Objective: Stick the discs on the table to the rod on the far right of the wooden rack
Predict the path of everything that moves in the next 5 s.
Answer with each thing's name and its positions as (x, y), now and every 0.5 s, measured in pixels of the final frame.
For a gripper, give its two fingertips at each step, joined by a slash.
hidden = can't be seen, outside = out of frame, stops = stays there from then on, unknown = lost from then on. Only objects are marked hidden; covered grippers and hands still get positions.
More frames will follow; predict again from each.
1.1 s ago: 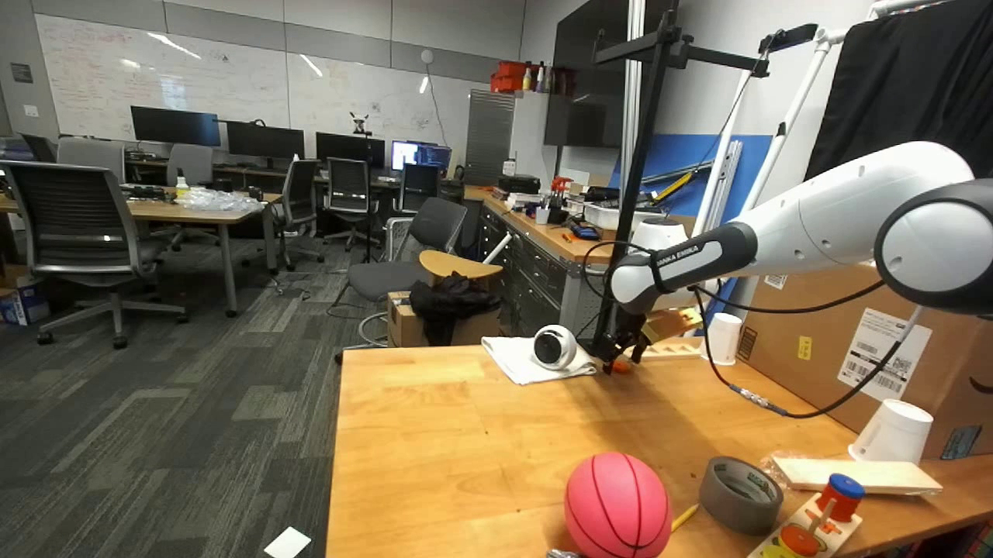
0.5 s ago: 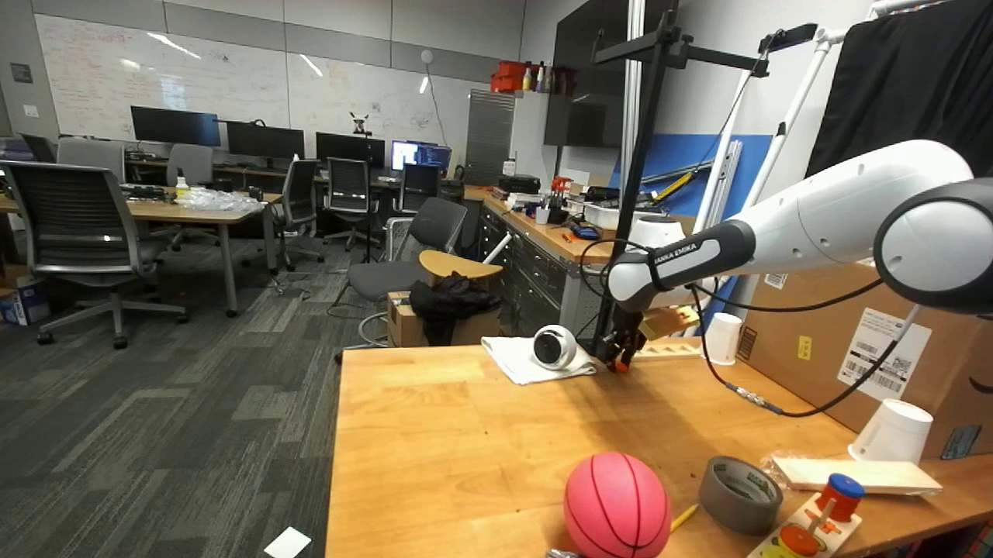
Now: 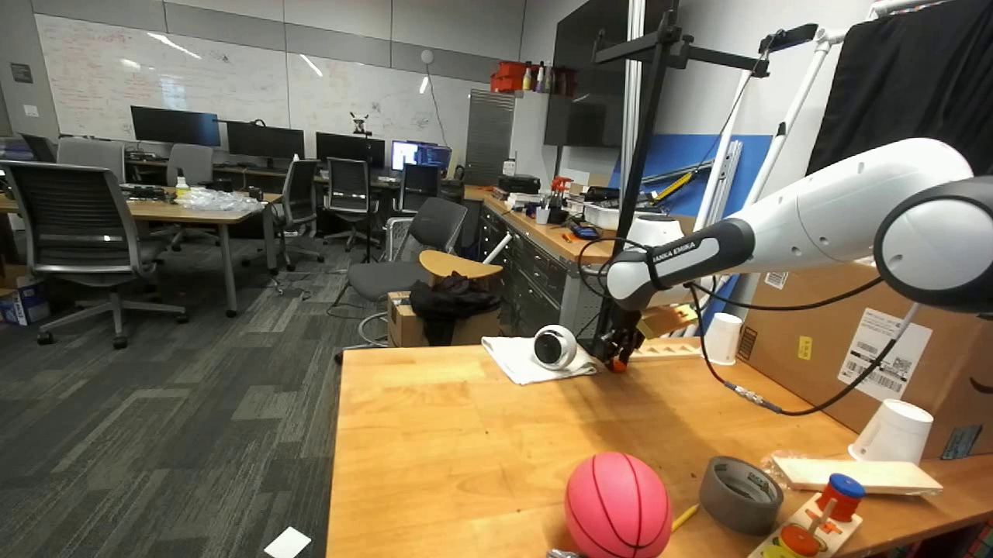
small orange disc: (618, 366) (618, 344) (639, 338) (681, 339) (750, 365) (805, 396) (834, 425) (854, 450) (854, 465) (854, 475) (852, 479)
gripper: (623, 365)/(610, 371) (621, 342)/(608, 348) (635, 339)/(622, 347) (678, 337)/(665, 347) (757, 358)/(744, 371) (812, 394)/(799, 409) (847, 429)/(834, 447) (849, 438)/(835, 456) (850, 454)/(837, 471) (852, 470)/(839, 488) (851, 469)/(838, 486)

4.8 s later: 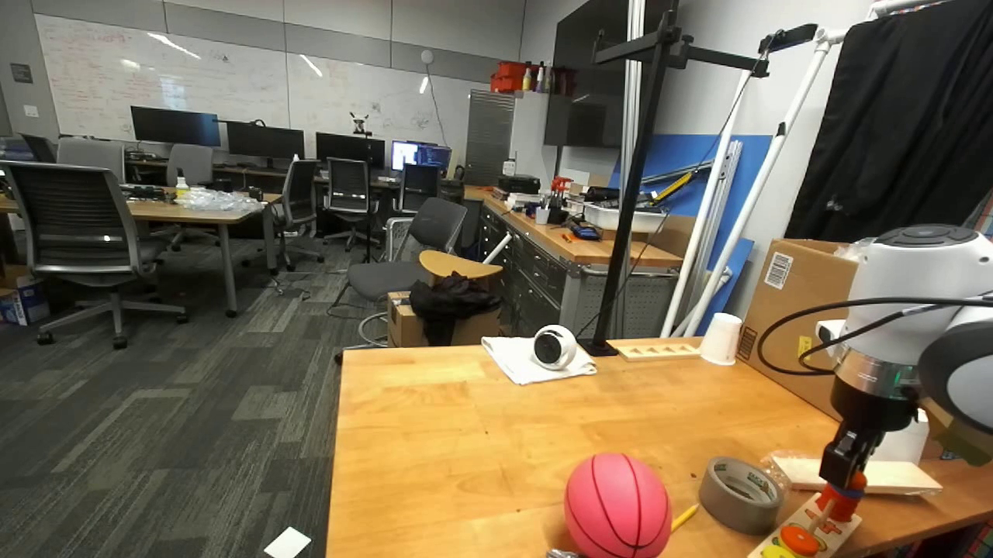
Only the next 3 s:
gripper: (851, 469)/(838, 487) (852, 468)/(839, 486) (863, 466)/(837, 498) (863, 467)/(835, 503) (854, 440)/(825, 474) (841, 385)/(812, 418) (841, 379)/(811, 413)

